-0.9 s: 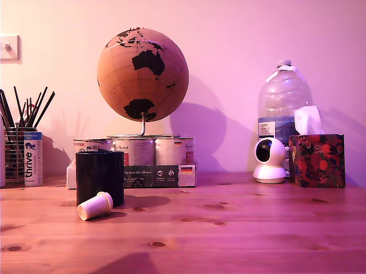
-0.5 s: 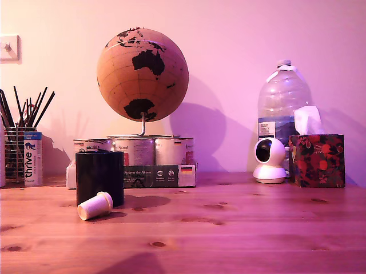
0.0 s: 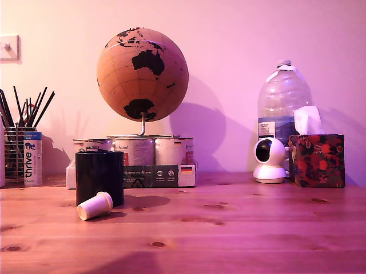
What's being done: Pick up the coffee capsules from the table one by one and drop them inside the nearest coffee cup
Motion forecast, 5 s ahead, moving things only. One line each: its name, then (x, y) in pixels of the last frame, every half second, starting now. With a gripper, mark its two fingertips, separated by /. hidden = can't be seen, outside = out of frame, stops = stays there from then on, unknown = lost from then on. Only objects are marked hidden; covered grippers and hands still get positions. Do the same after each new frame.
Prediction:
gripper: outside outside outside outside/(3, 132) outside/(23, 156) (21, 180)/(44, 180) (50, 183)/(72, 183) (76, 194)/(97, 195) (93, 207)/(113, 209) (96, 215)/(105, 216) (95, 216)/(104, 216)

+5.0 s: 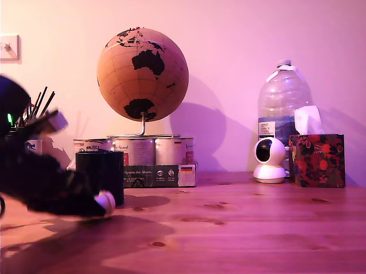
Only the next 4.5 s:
white coffee capsule: (98, 205) (89, 167) (87, 119) (78, 106) (94, 129) (94, 137) (94, 142) hidden hidden hidden
gripper: (95, 216)/(104, 216) (84, 176)/(94, 175) (83, 127)/(93, 124) (74, 113)/(85, 110) (90, 135)/(100, 133) (90, 148)/(100, 146) (89, 148)/(100, 147) (86, 149)/(106, 145) (91, 99)/(91, 98) (54, 54)/(54, 54)

